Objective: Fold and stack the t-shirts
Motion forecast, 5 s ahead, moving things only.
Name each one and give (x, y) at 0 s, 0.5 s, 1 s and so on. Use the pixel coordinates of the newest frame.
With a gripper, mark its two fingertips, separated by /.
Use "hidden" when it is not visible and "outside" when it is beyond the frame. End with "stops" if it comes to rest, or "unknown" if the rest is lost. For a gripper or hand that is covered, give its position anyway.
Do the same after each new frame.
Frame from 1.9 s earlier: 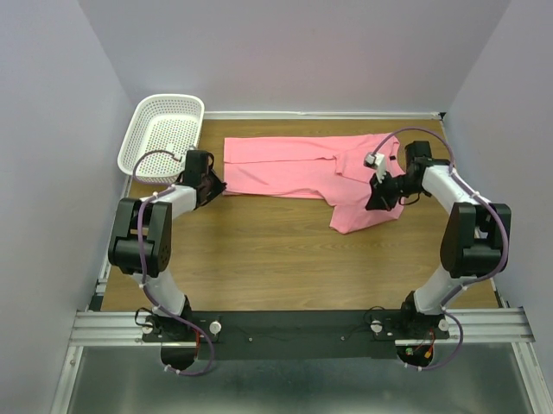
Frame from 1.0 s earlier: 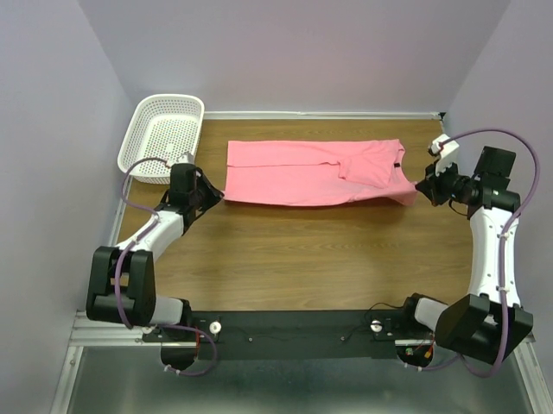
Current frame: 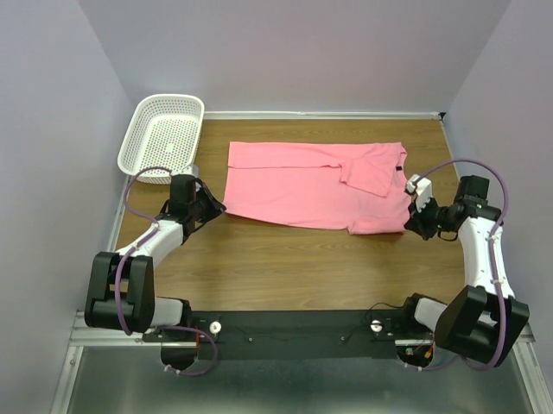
robot's right gripper: (405, 225)/(405, 225) (394, 243)/(402, 227) (362, 229)/(367, 217) (354, 229)/(357, 221) (356, 226)/(356, 226) (353, 266)/(352, 257) (391, 253)/(394, 248) (389, 264)/(398, 256) (395, 257)/(395, 257) (404, 222)/(404, 222) (413, 201)/(413, 201)

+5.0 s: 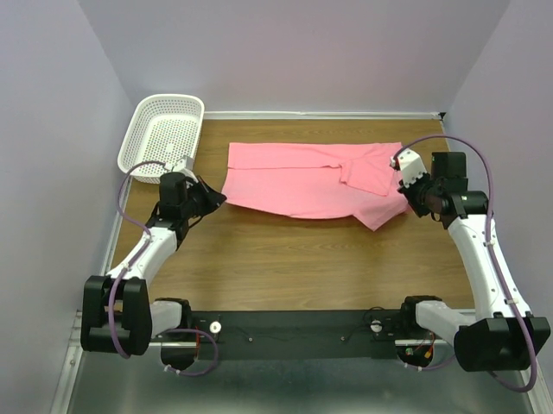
robot's left gripper: (225, 196)/(225, 196) (218, 191)/(218, 191) (220, 192)/(220, 192) (222, 180)/(222, 180) (222, 179)/(222, 179) (223, 178)/(223, 178) (223, 178)/(223, 178) (220, 174)/(226, 169) (210, 168)/(219, 164) (207, 179)/(217, 177) (209, 191)/(219, 190)
robot's right gripper: (413, 201)/(413, 201) (427, 194)/(427, 194) (416, 191)/(416, 191) (409, 176)/(409, 176) (407, 167)/(407, 167) (405, 165)/(405, 165) (404, 162)/(404, 162) (403, 160)/(403, 160) (400, 159)/(400, 159) (398, 154)/(398, 154) (390, 150)/(390, 150)

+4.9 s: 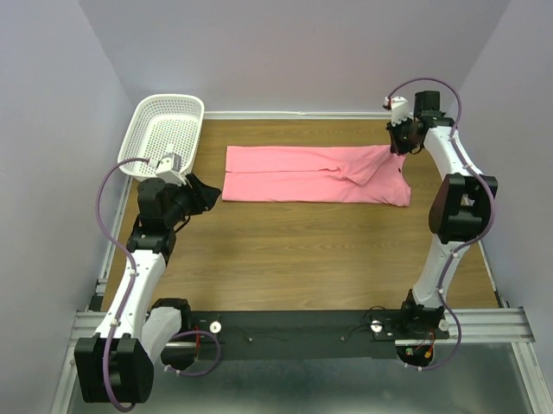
robot's right gripper: (391, 151)/(391, 151) (388, 147)/(388, 147) (383, 145)/(383, 145) (381, 142)/(381, 142) (369, 142)/(374, 139) (360, 162)/(369, 157) (355, 177)/(363, 170) (352, 182)/(361, 174) (347, 169)/(357, 160) (331, 152)/(341, 142) (351, 161)/(361, 152)

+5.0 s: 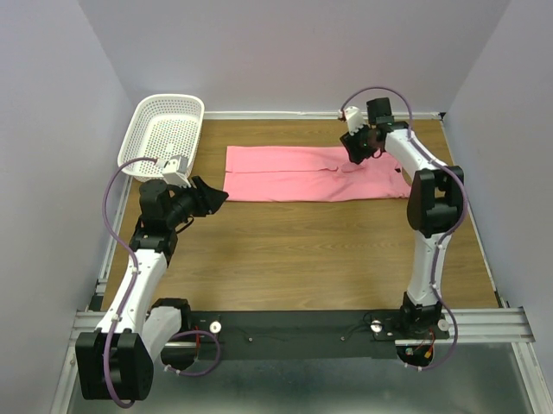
pink t-shirt: (315, 173) (315, 173) (315, 173) (315, 173) (315, 173) (315, 173) (319, 174) (328, 176) (333, 178) stops
robot's left gripper: (219, 193)/(228, 193) (219, 194)/(228, 193) (219, 194)/(228, 193) (220, 194)/(229, 194) (220, 195)/(229, 194) (233, 214)/(242, 212) (231, 214)/(240, 212) (232, 216)/(240, 213) (244, 162)/(254, 161) (239, 175)/(248, 173) (248, 179)/(248, 179)
robot's right gripper: (348, 161)/(358, 152) (347, 166)/(355, 158) (348, 161)/(348, 161) (336, 149)/(339, 146) (341, 156)/(351, 151) (396, 189)/(410, 190) (402, 192)/(409, 194) (425, 200)/(427, 201) (413, 202)/(434, 197) (374, 213)/(389, 202) (375, 210)/(390, 199)

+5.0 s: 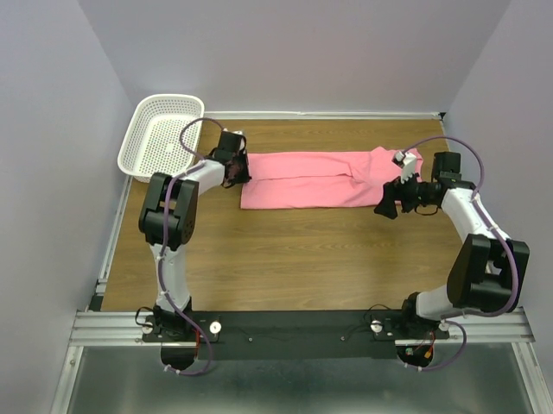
pink t-shirt: (333, 179) (313, 204) (308, 206) (307, 205) (305, 204) (299, 203) (276, 203) (267, 204) (272, 209) (290, 225) (290, 225)
robot's left gripper: (248, 181)/(248, 181) (237, 237)/(242, 235) (253, 169)/(275, 169) (298, 166)/(310, 170) (313, 175)/(315, 176) (277, 170)/(277, 170) (237, 152)/(257, 153) (160, 167)/(192, 164) (162, 167)/(194, 165) (242, 160)/(262, 161) (259, 172)/(274, 170)
robot's right gripper: (375, 210)/(390, 199) (375, 211)/(389, 199) (374, 208)/(389, 198) (390, 195)/(409, 192) (393, 196)/(411, 195) (390, 199)/(408, 197) (314, 269)/(306, 243) (270, 269)/(262, 251) (282, 270)/(282, 270) (337, 273)/(332, 252) (355, 207)/(372, 189)

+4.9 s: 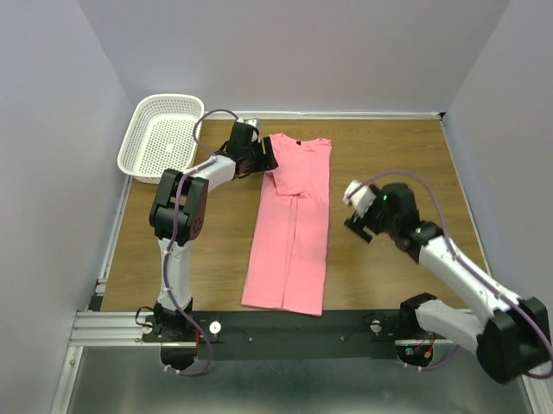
robot's left gripper: (261, 167)/(277, 165) (253, 168)/(264, 165) (263, 164)/(267, 163) (262, 158)/(263, 158) (265, 155)/(265, 155) (285, 146)/(285, 146) (297, 156)/(297, 156) (310, 162)/(310, 162) (314, 163)/(314, 163) (323, 169)/(325, 168) (300, 170)/(307, 169)
robot's right gripper: (354, 226)/(370, 203) (326, 198)/(335, 186) (325, 200)/(334, 188) (325, 200)/(333, 189) (325, 200)/(332, 189) (325, 200)/(332, 189) (326, 200)/(334, 189) (327, 199)/(335, 188) (329, 198)/(338, 187) (333, 195)/(341, 185) (336, 194)/(344, 184)

